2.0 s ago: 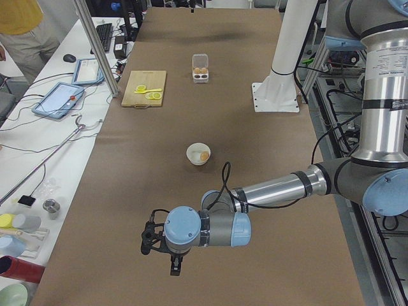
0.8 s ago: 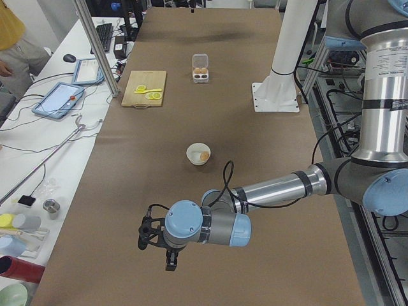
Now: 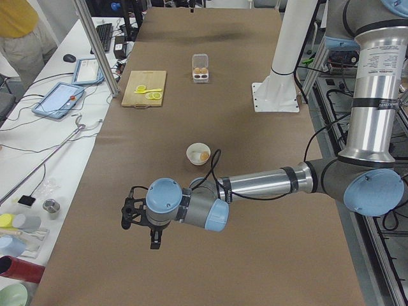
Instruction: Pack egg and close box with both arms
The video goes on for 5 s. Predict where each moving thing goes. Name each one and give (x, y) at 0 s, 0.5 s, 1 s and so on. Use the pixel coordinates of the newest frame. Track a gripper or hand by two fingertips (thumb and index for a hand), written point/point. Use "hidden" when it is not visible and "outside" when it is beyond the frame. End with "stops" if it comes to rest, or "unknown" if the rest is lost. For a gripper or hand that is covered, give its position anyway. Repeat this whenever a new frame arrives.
robot's left gripper: (154, 241)/(157, 215) (149, 212)/(152, 189) (156, 191)/(161, 171) (164, 178)/(171, 160) (170, 170)/(180, 155) (179, 158)/(188, 143) (185, 152)/(194, 137) (185, 152)/(194, 138) (184, 156)/(197, 144) (189, 162)/(203, 152) (191, 157)/(205, 149)

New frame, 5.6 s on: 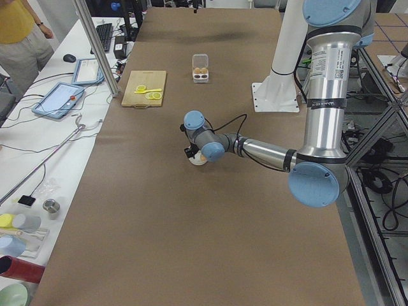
person's hand: (48, 36)/(52, 38) outside outside (55, 28)/(58, 31) (55, 30)/(60, 32) (57, 29)/(61, 31) (59, 25)/(64, 28) (67, 17)/(71, 20) (72, 11)/(75, 15) outside outside

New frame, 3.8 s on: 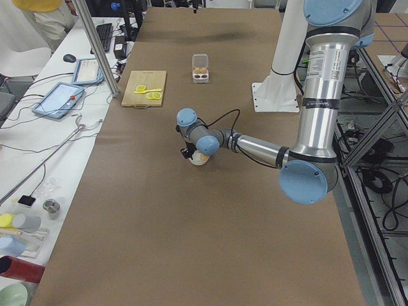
brown egg: (204, 156) (203, 156) (202, 157) (201, 157) (200, 157) (200, 157) (201, 154) (201, 151) (200, 143) hidden hidden
robot's left gripper: (192, 159)/(204, 152) (192, 159)/(204, 153) (193, 158)/(205, 152) (193, 159)/(205, 153) (193, 160)/(204, 155) (195, 161)/(205, 156) (196, 160)/(204, 156) (197, 154)/(205, 150) (197, 147)/(204, 142) (194, 131)/(201, 126) (195, 115)/(201, 108)

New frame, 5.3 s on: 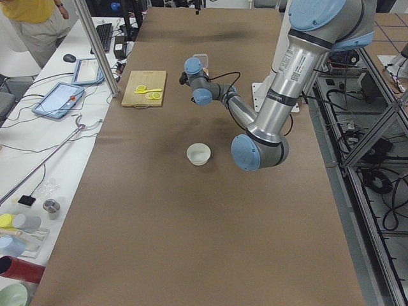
robot's left gripper: (200, 105)/(205, 98) (207, 92)/(211, 85) (207, 82)/(211, 75) (206, 76)/(210, 70) (204, 73)/(208, 67) (201, 71)/(205, 66) (200, 73)/(203, 67) (199, 74)/(203, 68) (199, 74)/(203, 68) (199, 74)/(203, 67) (197, 73)/(204, 63)

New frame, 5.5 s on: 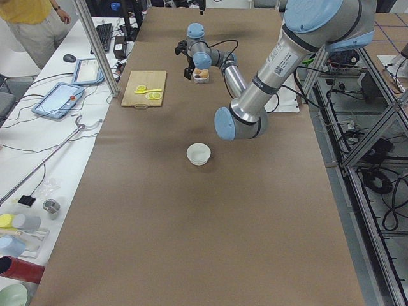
person's hand: (64, 20)/(69, 24) (64, 21)/(68, 24) (63, 21)/(67, 24) (62, 21)/(66, 24) (61, 20)/(65, 23) (66, 16)/(71, 19) (69, 13)/(75, 15) outside outside outside outside
robot's left gripper: (188, 81)/(197, 71) (173, 104)/(185, 95) (168, 138)/(181, 128) (173, 173)/(186, 159) (178, 199)/(191, 182) (180, 203)/(193, 185) (180, 203)/(192, 185) (182, 204)/(194, 186) (183, 205)/(194, 187) stops
robot's right gripper: (203, 15)/(205, 11) (202, 15)/(204, 11) (202, 15)/(204, 11) (202, 16)/(204, 11) (205, 19)/(207, 14) (210, 25)/(211, 23) (211, 27)/(212, 26) (212, 28)/(212, 28) (211, 34)/(211, 34) (205, 41)/(205, 41) (203, 50)/(203, 50)

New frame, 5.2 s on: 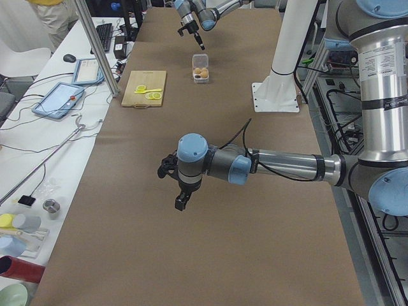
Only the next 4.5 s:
robot's right gripper: (202, 52)/(202, 52) (199, 56)/(199, 56) (195, 59)/(195, 59) (192, 61)/(192, 61) (189, 63)/(189, 63) (190, 66)/(190, 66) (189, 64)/(189, 64) (186, 52)/(186, 52) (186, 44)/(187, 43) (189, 34)/(191, 32)

